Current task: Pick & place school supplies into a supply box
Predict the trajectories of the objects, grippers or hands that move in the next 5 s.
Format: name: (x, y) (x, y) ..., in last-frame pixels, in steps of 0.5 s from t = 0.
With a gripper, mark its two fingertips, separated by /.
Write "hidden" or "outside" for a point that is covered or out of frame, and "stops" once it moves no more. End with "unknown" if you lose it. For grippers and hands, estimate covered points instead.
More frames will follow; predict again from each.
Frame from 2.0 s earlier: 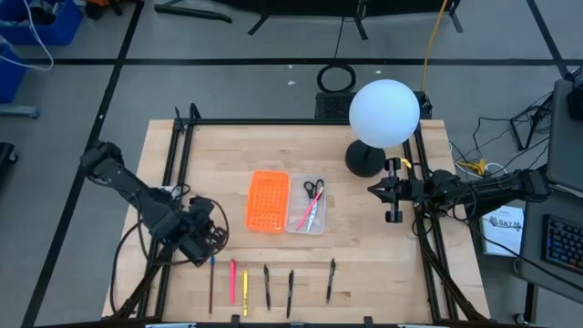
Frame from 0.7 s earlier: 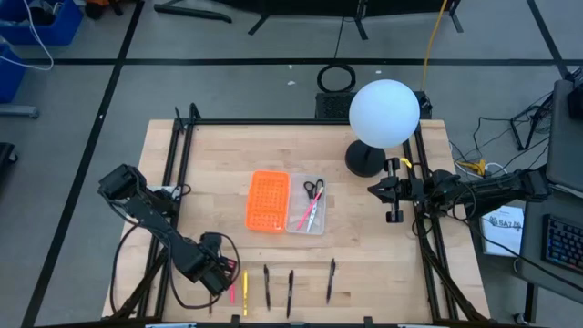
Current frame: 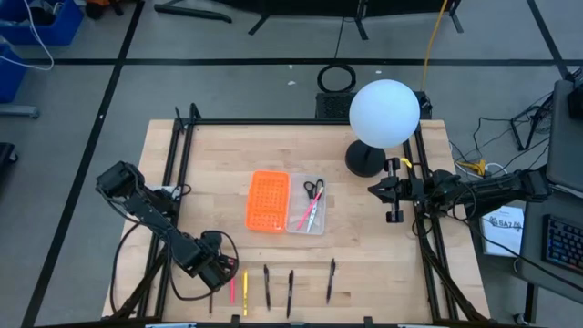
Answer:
brown pencil with blue cap: (211, 285) (212, 286) (221, 268) (262, 217) (291, 189) (300, 199) (300, 196) (301, 196) (304, 200) (306, 203) (308, 205)
robot's left gripper: (209, 261)/(220, 265) (212, 264)/(216, 266) (221, 250)/(222, 250) (274, 190)/(275, 190) (299, 172)/(300, 173) (308, 185)/(309, 186) (306, 182)/(307, 182) (302, 179)/(303, 179) (303, 186)/(305, 186) (305, 182)/(311, 184) (285, 162)/(286, 166)

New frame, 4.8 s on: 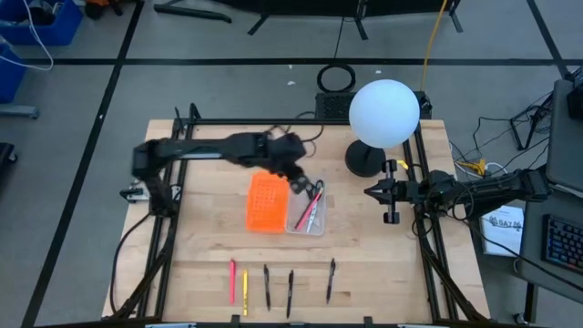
black click pen: (331, 281) (331, 281) (331, 281) (331, 281) (331, 281) (331, 281) (331, 281) hidden (331, 281) hidden (304, 250)
robot's left gripper: (299, 169)/(303, 175) (258, 167)/(258, 167) (239, 179)/(239, 179) (236, 184)/(236, 184) (235, 178)/(235, 179) stops
robot's right gripper: (363, 192)/(363, 192) (363, 192)/(363, 192) (361, 187)/(361, 187) (355, 185)/(355, 185) (341, 166)/(341, 166) (316, 215)/(316, 215) (319, 274)/(320, 274) (323, 285)/(334, 284) (328, 285)/(339, 283) (339, 287)/(340, 287) (312, 276)/(313, 276)

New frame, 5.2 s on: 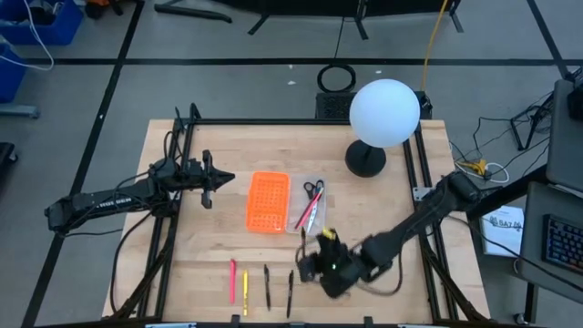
black click pen: (304, 250) hidden hidden hidden hidden hidden (291, 198) stops
robot's right gripper: (300, 256)/(301, 255) (288, 209)/(289, 208) (298, 199)/(299, 199) (302, 204)/(303, 204) (302, 204)/(304, 204) (295, 203)/(299, 203) (306, 191)/(307, 189) (331, 196)/(331, 195) (350, 190)/(350, 190) (365, 190)/(365, 190) (367, 190)/(367, 190)

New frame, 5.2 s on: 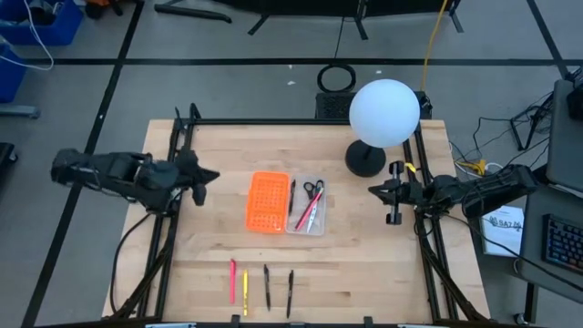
pink highlighter: (232, 282) (232, 282) hidden hidden hidden hidden hidden hidden (242, 258) (273, 229) (304, 205)
robot's left gripper: (222, 175)/(222, 175) (233, 230)/(233, 230) (222, 280)/(223, 280) (239, 282)/(243, 284) (234, 285)/(246, 289) (228, 284)/(240, 289) (226, 285)/(237, 290) (233, 285)/(234, 285) (233, 266)/(235, 267) (280, 239)/(281, 239) (299, 215)/(300, 216)
robot's right gripper: (368, 188)/(368, 188) (367, 198)/(367, 198) (369, 197)/(369, 197) (369, 196)/(369, 196) (369, 197)/(369, 197) (369, 197)/(369, 197) (369, 197)/(369, 197) (367, 198)/(367, 198) (366, 199)/(366, 199) stops

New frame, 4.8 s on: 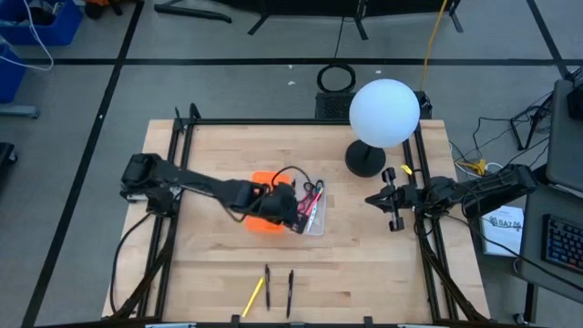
pink highlighter: (303, 204) (304, 207) (304, 208) (304, 208) (304, 208) (297, 210) stops
robot's left gripper: (297, 217)/(298, 217) (301, 208)/(302, 209) (299, 208)/(300, 208) (299, 208)/(300, 209) (299, 211)/(303, 212) (310, 216)/(314, 219) (262, 148)/(262, 149) (254, 172)/(254, 172) (235, 179)/(235, 180) (237, 179)/(237, 181) (238, 180)/(238, 183)
robot's right gripper: (364, 200)/(364, 200) (362, 202)/(362, 202) (362, 202)/(362, 202) (362, 202)/(362, 202) (362, 202)/(362, 202) (362, 202)/(362, 202) (362, 202)/(362, 202) (364, 200)/(364, 200) (360, 203)/(360, 203) (359, 187)/(359, 187) (313, 216)/(313, 216)

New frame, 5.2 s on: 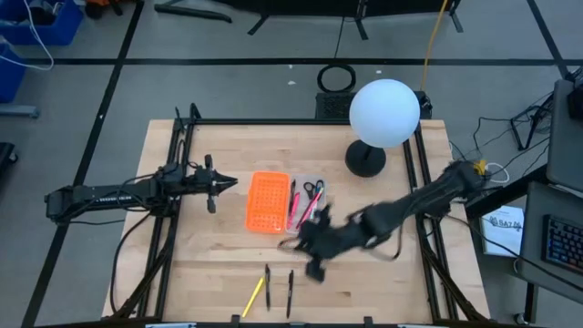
slim black pen: (290, 293) (290, 293) (290, 293) (290, 293) (290, 293) (290, 293) (295, 292) (303, 289) (311, 286) hidden hidden
robot's right gripper: (294, 249)/(294, 249) (284, 294)/(284, 294) (279, 285)/(287, 284) (277, 299)/(286, 298) (287, 288)/(296, 287) (284, 291)/(292, 290) (296, 294)/(304, 292) (317, 280)/(324, 277) (322, 283)/(325, 281) (314, 270)/(315, 269) (295, 213)/(296, 213)

